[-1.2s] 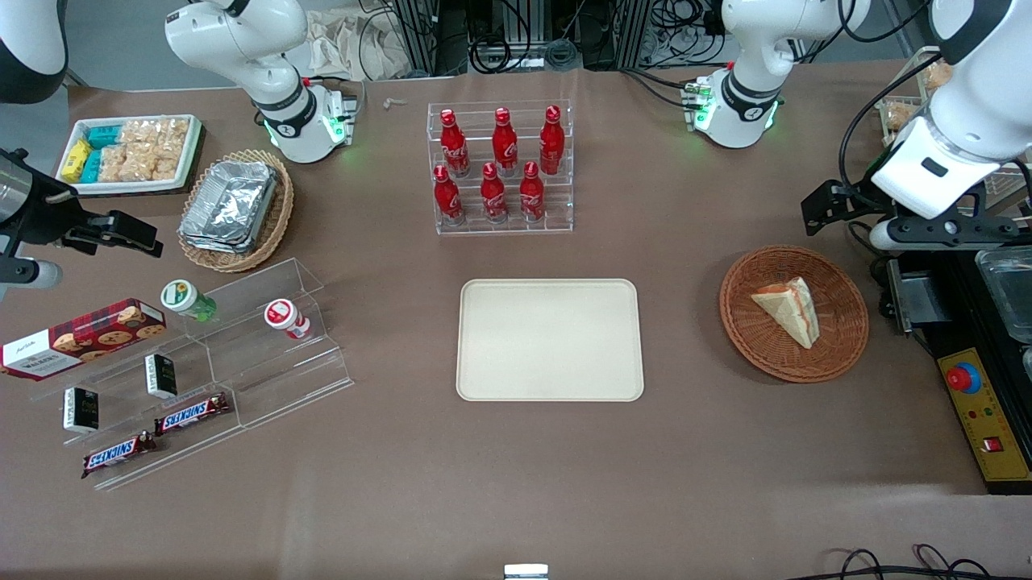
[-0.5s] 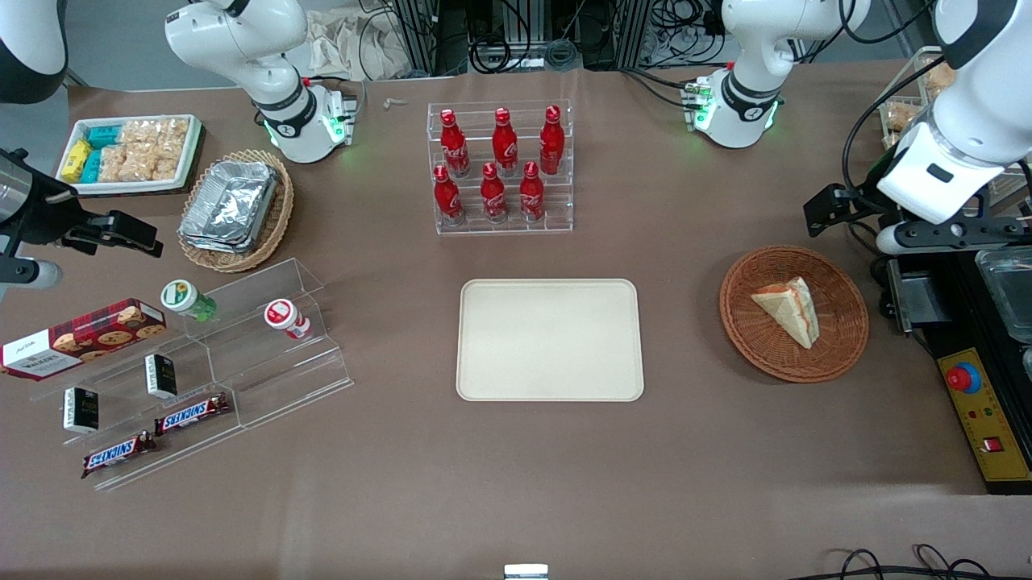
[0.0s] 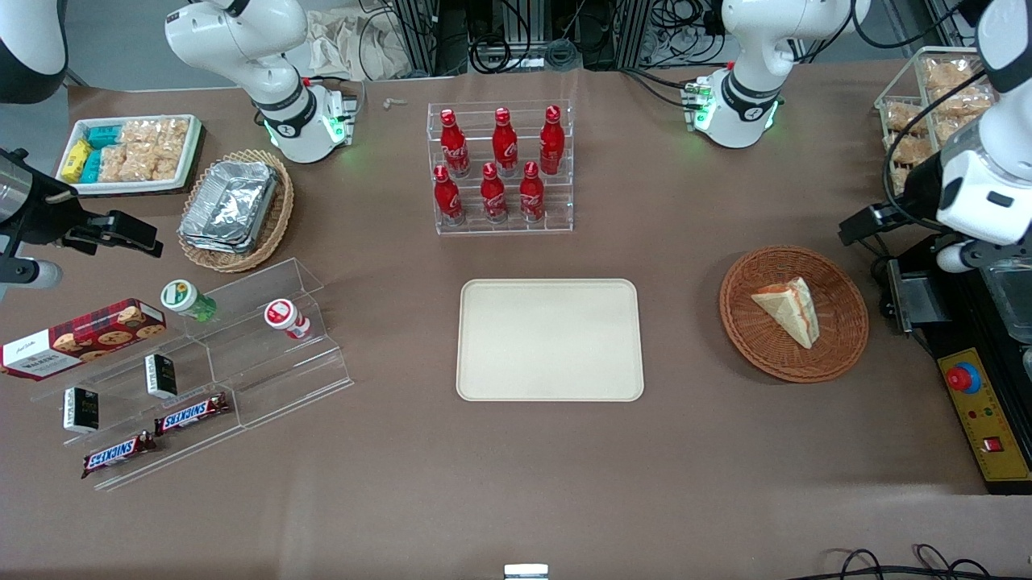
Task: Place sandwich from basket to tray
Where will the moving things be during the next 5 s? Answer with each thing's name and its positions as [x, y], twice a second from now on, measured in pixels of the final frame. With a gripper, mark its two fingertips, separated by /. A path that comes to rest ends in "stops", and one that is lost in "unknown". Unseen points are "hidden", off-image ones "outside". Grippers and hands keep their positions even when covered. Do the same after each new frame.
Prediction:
triangular sandwich: [789, 309] [789, 309] [789, 309] [789, 309] [789, 309] [789, 309] [790, 310] [791, 310] [793, 308] [801, 289] [748, 274]
gripper: [845, 241]/[900, 220] [842, 249]/[881, 214] [826, 262]/[857, 228] [816, 283]/[842, 250] [797, 296]/[822, 264] [789, 303]/[814, 271] [783, 309]/[808, 279] [781, 312]/[804, 283] [789, 310]/[798, 298] [794, 284]/[802, 276] [739, 263]/[749, 258]

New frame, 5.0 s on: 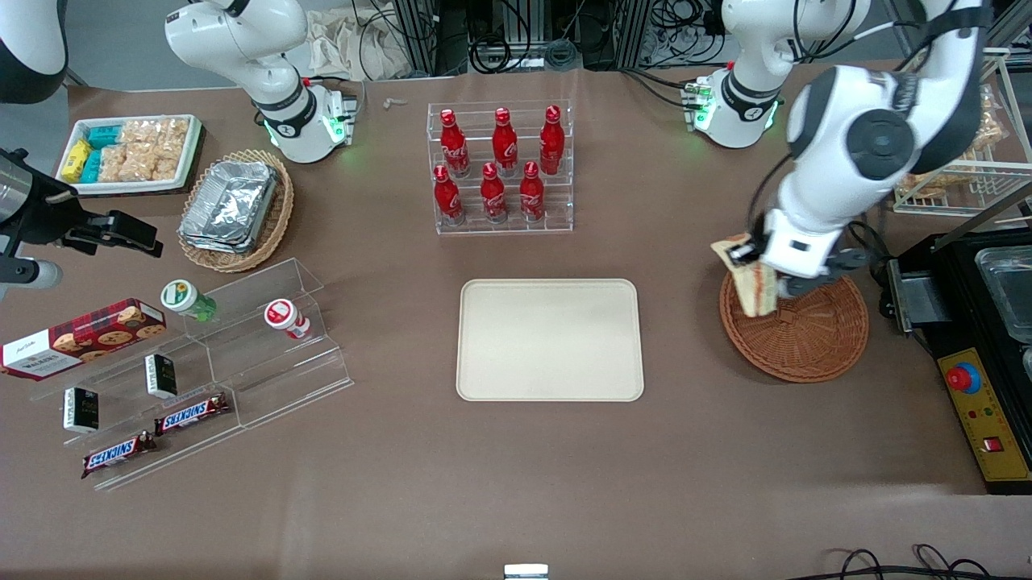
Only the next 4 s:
triangular sandwich: [748, 274] [694, 294] [641, 314] [626, 325] stops
gripper: [739, 263]/[749, 258] [664, 260]/[675, 258] [629, 292]/[638, 291] [619, 315]/[629, 314] [612, 321]/[636, 319] [609, 322]/[653, 316] [632, 313]/[680, 300] [677, 290]/[732, 278] [777, 265]/[837, 258]

